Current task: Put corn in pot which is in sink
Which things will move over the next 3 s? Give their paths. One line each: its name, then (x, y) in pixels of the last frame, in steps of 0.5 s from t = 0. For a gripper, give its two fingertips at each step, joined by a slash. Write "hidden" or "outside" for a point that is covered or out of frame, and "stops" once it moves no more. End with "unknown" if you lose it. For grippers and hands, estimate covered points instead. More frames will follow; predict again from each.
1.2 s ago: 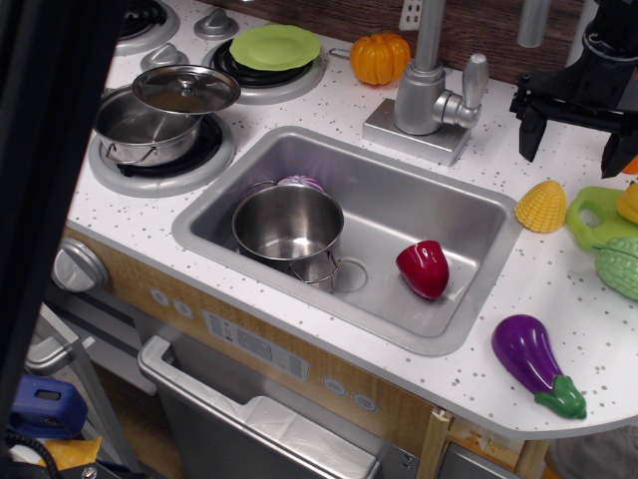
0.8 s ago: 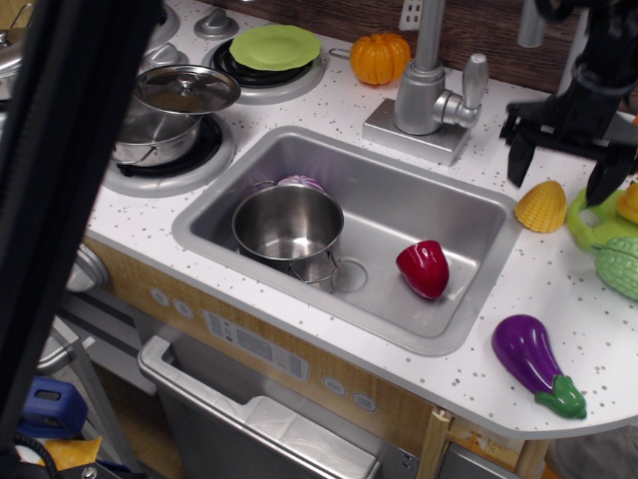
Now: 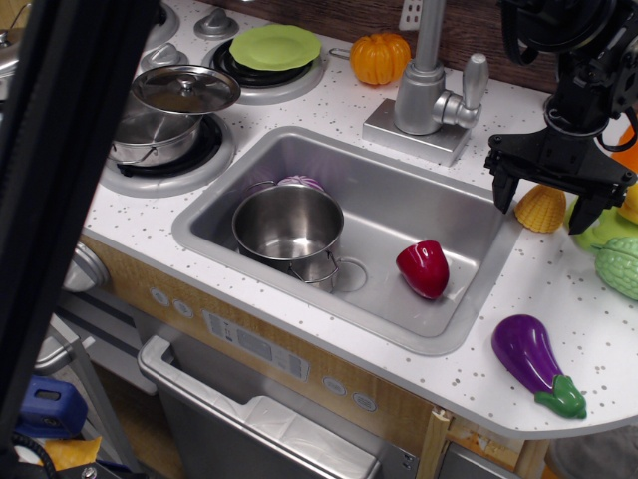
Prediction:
yellow toy corn: (541, 208) (534, 203) (499, 181) (464, 158) (363, 153) (294, 194) (266, 212)
black robot gripper: (503, 213)/(572, 234) (492, 204)/(557, 224) (462, 182)/(521, 202) (432, 161)/(485, 179) (336, 158)/(384, 177) (269, 200)/(313, 216) (243, 216)/(283, 234)

